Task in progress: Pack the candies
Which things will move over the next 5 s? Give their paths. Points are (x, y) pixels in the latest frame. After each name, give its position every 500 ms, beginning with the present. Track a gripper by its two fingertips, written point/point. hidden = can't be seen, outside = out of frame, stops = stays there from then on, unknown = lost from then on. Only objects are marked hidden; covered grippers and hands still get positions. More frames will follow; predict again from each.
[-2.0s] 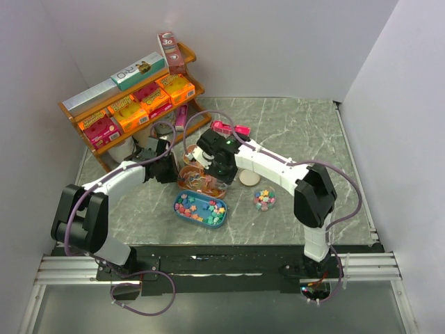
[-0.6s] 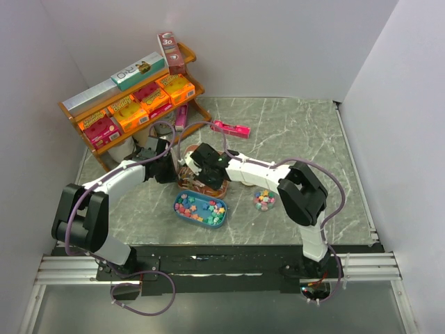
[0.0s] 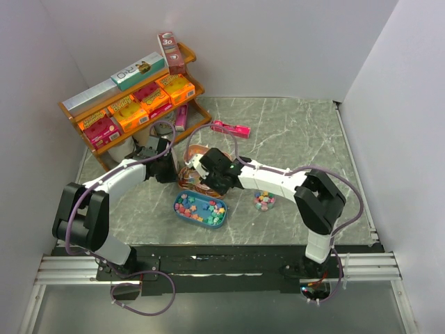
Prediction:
metal scoop: (199, 181) (204, 177) (214, 172) (229, 178) (247, 191) (263, 203) (270, 205) (269, 204) (269, 199) (257, 194) (231, 188)
robot's left gripper: (177, 180)/(179, 179) (176, 180)/(180, 178) (177, 172)/(182, 170) (179, 171)/(183, 170) (179, 171)/(185, 169) (180, 173)/(185, 171) (180, 173)/(186, 171) (181, 171)/(187, 170) (181, 172)/(187, 169) (180, 172)/(187, 169) (177, 171)/(185, 169)
robot's right gripper: (218, 190)/(218, 189) (219, 184)/(220, 183) (231, 184)/(232, 184) (244, 192)/(245, 191) (262, 209)/(263, 208) (275, 219)/(276, 219) (279, 221)/(281, 221) (278, 220)/(279, 219) (277, 210)/(278, 209) (274, 204)/(275, 204) (243, 196)/(244, 196)

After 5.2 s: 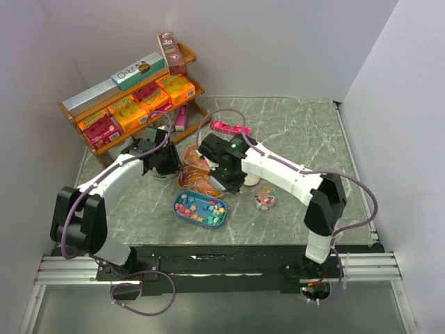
metal scoop: (219, 184) (213, 188) (208, 184) (207, 183) (206, 182) (207, 180) (215, 179) (238, 189) (260, 205) (268, 207) (267, 207)
robot's left gripper: (175, 171)/(183, 169) (175, 177)/(180, 175) (178, 179)/(182, 178) (180, 180)/(182, 179) (180, 179)/(182, 178) (180, 177)/(182, 176) (180, 177)/(182, 176) (180, 174)/(183, 173) stops
robot's right gripper: (234, 192)/(235, 191) (227, 195)/(227, 194) (221, 191)/(221, 190) (218, 189)/(219, 189) (222, 191)/(223, 190) (226, 188)/(226, 187) (239, 193)/(239, 192) (261, 209)/(262, 208) (277, 225)/(278, 225) stops

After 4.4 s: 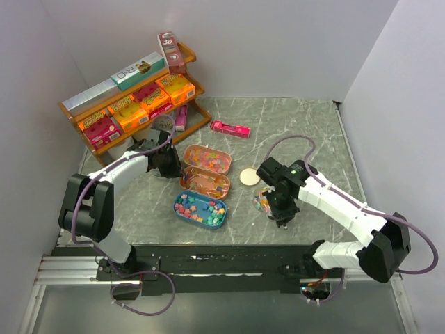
metal scoop: (268, 207) (267, 207) (267, 207) (268, 207) (267, 193) (264, 160) (260, 128) (222, 131) (222, 138) (229, 146) (230, 146)
robot's left gripper: (182, 175)/(185, 174) (183, 176)/(186, 175) (184, 175)/(187, 173) (185, 174)/(187, 173) (185, 174)/(188, 173) (184, 171)/(188, 170) (183, 155)/(193, 151) (195, 134)/(210, 132) (199, 131)/(212, 128) (210, 140)/(220, 138) (222, 140)/(231, 138)
robot's right gripper: (279, 225)/(280, 224) (276, 225)/(277, 225) (275, 225)/(277, 224) (275, 225)/(276, 225) (275, 223)/(276, 223) (273, 210)/(275, 211) (267, 150)/(268, 149) (240, 148)/(241, 147) (239, 152)/(240, 152) (243, 159)/(244, 158) (254, 149)/(255, 149)

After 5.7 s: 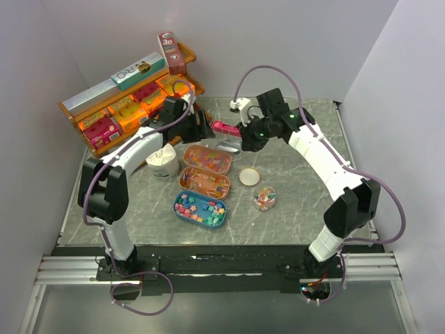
metal scoop: (230, 147) (227, 152) (223, 158) (218, 160) (211, 158) (209, 157) (212, 158) (214, 157) (218, 155) (230, 162) (243, 168)
robot's left gripper: (200, 140)/(215, 136) (182, 136)/(202, 131) (173, 140)/(194, 136) (169, 140)/(191, 136) (162, 139)/(184, 134) (161, 139)/(182, 134) (162, 139)/(183, 134) (163, 140)/(184, 134) (166, 142)/(186, 136) (167, 143)/(187, 137) (171, 142)/(190, 136)
robot's right gripper: (243, 148)/(243, 147) (230, 156)/(231, 155) (234, 157)/(235, 156) (226, 162)/(226, 161) (221, 160)/(221, 159) (219, 161)/(220, 160) (224, 163)/(224, 162) (226, 162)/(227, 161) (230, 162)/(231, 161) (235, 161)/(235, 161) (250, 173)/(251, 173)

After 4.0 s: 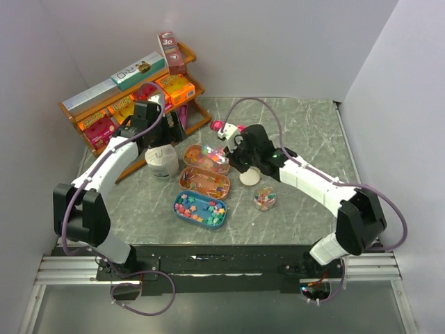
metal scoop: (218, 155) (230, 162) (243, 168) (256, 181) (269, 197) (273, 206) (273, 207) (273, 208) (271, 203) (270, 198) (254, 163)
robot's left gripper: (166, 142)/(186, 136) (167, 143)/(187, 137) (171, 142)/(190, 136) (175, 146)/(194, 140) (176, 147)/(194, 140) (177, 149)/(195, 142) stops
robot's right gripper: (231, 162)/(231, 161) (235, 161)/(235, 161) (250, 173)/(251, 173) (269, 197)/(271, 196) (278, 209)/(279, 208) (281, 215)/(283, 215) (282, 216)/(283, 216) (282, 215)/(283, 215) (279, 209)/(281, 209) (277, 203)/(278, 203) (268, 175)/(269, 174)

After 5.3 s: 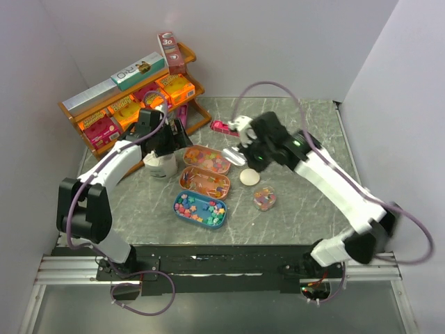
metal scoop: (236, 157) (221, 162) (219, 164) (215, 161) (211, 158) (208, 157) (209, 158) (212, 160) (216, 160) (221, 155) (230, 151)
robot's left gripper: (173, 151)/(192, 144) (171, 147)/(190, 140) (169, 145)/(188, 138) (167, 146)/(186, 139) (167, 144)/(186, 137) stops
robot's right gripper: (249, 164)/(250, 164) (230, 163)/(231, 162) (230, 165)/(230, 164) (226, 162)/(227, 161) (221, 161)/(222, 160) (218, 160)/(218, 160) (218, 163)/(218, 162) (226, 165)/(227, 164) (229, 167)/(230, 166) (235, 164)/(236, 163) (245, 165)/(246, 164)

